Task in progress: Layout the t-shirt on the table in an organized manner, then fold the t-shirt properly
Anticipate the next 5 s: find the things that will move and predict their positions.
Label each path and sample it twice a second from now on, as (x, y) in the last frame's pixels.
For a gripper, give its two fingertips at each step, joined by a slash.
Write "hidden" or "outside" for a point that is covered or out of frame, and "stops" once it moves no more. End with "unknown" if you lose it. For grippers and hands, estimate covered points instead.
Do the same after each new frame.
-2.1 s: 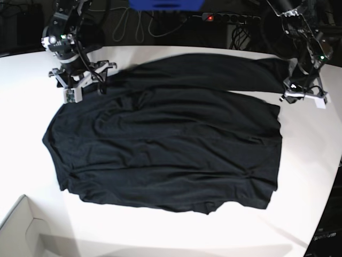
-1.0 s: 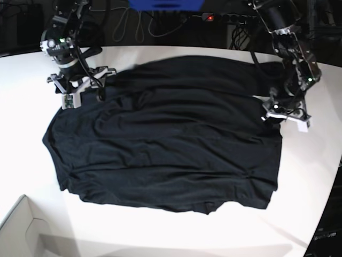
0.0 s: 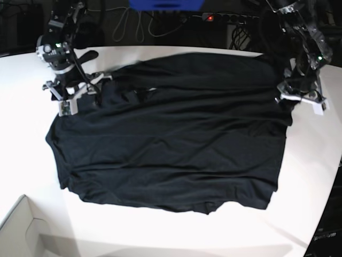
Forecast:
robot's left gripper: (292, 102)/(283, 108) (291, 153)/(282, 159) (271, 151)/(263, 156) (276, 142)/(268, 147) (280, 162)/(271, 167) (275, 137)/(266, 141) (272, 157)/(263, 163) (280, 175)/(271, 180) (298, 114)/(289, 118) (299, 87)/(281, 95) (289, 58)/(272, 67)
robot's right gripper: (97, 104)/(77, 106) (100, 150)/(81, 154) (96, 150)/(79, 152) (90, 130)/(73, 135) (91, 194)/(75, 195) (105, 179)/(90, 181) (103, 161)/(88, 165) (84, 167)/(66, 171) (93, 107)/(72, 114) (106, 85)/(84, 91) (106, 79)/(85, 86)

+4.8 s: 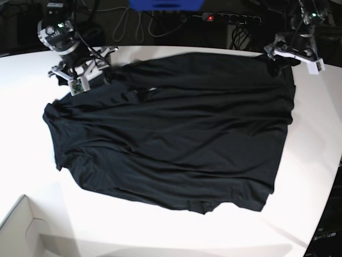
robot's left gripper: (291, 65)/(272, 73) (288, 58)/(273, 66) (281, 71)/(276, 73) (281, 70)/(281, 70) (284, 67)/(279, 69) (294, 65)/(283, 70) (289, 63)/(278, 68) (280, 69)/(278, 69) (282, 75)/(281, 75) (286, 81)/(285, 81) (291, 78)/(290, 78)
robot's right gripper: (106, 81)/(84, 88) (107, 78)/(85, 85) (129, 67)/(108, 76) (140, 67)/(119, 77) (141, 64)/(121, 74) (141, 64)/(121, 74) (141, 65)/(121, 75) (148, 64)/(129, 75) (140, 65)/(130, 71) (133, 72)/(132, 73) (124, 51)/(123, 52)

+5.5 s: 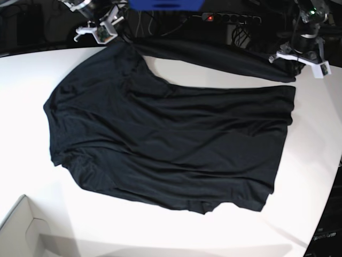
black long-sleeve t-shirt: (170, 131) (170, 134) (169, 136) (169, 138) (169, 139) (169, 139) (169, 139) (169, 139) (169, 138) (170, 136) (171, 130)
robot's left gripper: (291, 74)/(290, 75) (298, 87)/(297, 87) (303, 99)/(302, 99) (301, 110)/(300, 110) (294, 106)/(291, 107) (303, 96)/(285, 105) (296, 96)/(281, 105) (288, 100)/(287, 101) (289, 100)/(288, 100) (297, 102)/(296, 102) (302, 97)/(301, 97)
robot's right gripper: (131, 40)/(130, 41) (117, 58)/(116, 59) (133, 90)/(132, 90) (136, 103)/(135, 103) (134, 108)/(133, 108) (139, 106)/(126, 113) (144, 98)/(124, 108) (151, 77)/(132, 86) (152, 79)/(138, 86) (142, 69)/(141, 70) (142, 51)/(142, 51)

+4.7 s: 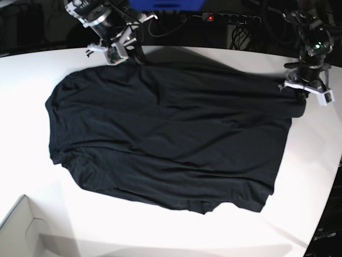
black long-sleeve t-shirt: (171, 134) (172, 127) (174, 124) (173, 126) (170, 131) (168, 136) (166, 138) stops
robot's left gripper: (299, 98)/(298, 99) (308, 92)/(306, 93) (312, 91)/(311, 91) (314, 109)/(313, 109) (306, 125)/(305, 125) (293, 136)/(292, 136) (294, 150)/(293, 150) (282, 147)/(280, 147) (307, 130)/(293, 134) (297, 122)/(284, 127) (290, 127)/(289, 127)
robot's right gripper: (142, 61)/(141, 61) (141, 49)/(140, 49) (147, 46)/(147, 46) (158, 66)/(157, 66) (139, 102)/(138, 103) (135, 118)/(134, 119) (127, 125)/(127, 125) (126, 126)/(124, 127) (109, 119)/(91, 125) (98, 86)/(77, 93) (107, 66)/(86, 73)

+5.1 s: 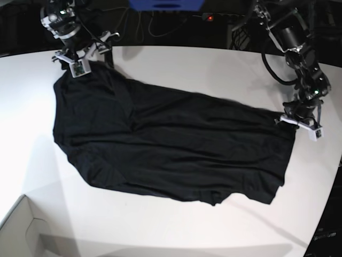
black long-sleeve t-shirt: (166, 139) (167, 139) (168, 140) (170, 144) (170, 145) (170, 145) (170, 145) (171, 145) (170, 142) (171, 134) (180, 119)
robot's left gripper: (290, 127)/(289, 127) (293, 126)/(292, 126) (295, 125)/(294, 126) (295, 125)/(294, 126) (295, 125)/(294, 125) (295, 125)/(294, 125) (295, 125)/(294, 125) (295, 125)/(294, 125) (295, 125)/(294, 125) (304, 123)/(303, 123) (318, 100)/(317, 100)
robot's right gripper: (110, 66)/(89, 73) (103, 75)/(102, 75) (93, 85)/(93, 85) (94, 111)/(93, 112) (85, 113)/(69, 119) (89, 84)/(72, 90) (84, 87)/(69, 91) (77, 94)/(62, 98) (71, 98)/(67, 99) (56, 81)/(54, 81) (60, 75)/(58, 76)

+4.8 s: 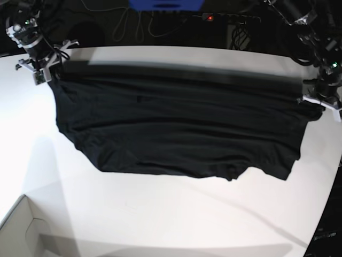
black long-sleeve t-shirt: (179, 123) (182, 115) (183, 108) stops
robot's left gripper: (318, 109)/(317, 109) (317, 91)/(316, 91) (314, 81)/(313, 81) (321, 75)/(308, 79) (335, 113)/(321, 120) (305, 150)/(292, 155) (305, 154)/(293, 160) (299, 155)/(287, 161) (294, 161)/(294, 161) (303, 167)/(302, 168) (302, 165)/(302, 165)
robot's right gripper: (58, 77)/(56, 77) (65, 65)/(63, 66) (73, 52)/(70, 53) (69, 52)/(55, 56) (49, 87)/(32, 87) (51, 105)/(35, 104) (49, 103)/(33, 103) (49, 113)/(32, 112) (83, 143)/(67, 145) (96, 148)/(82, 148) (108, 146)/(96, 148)

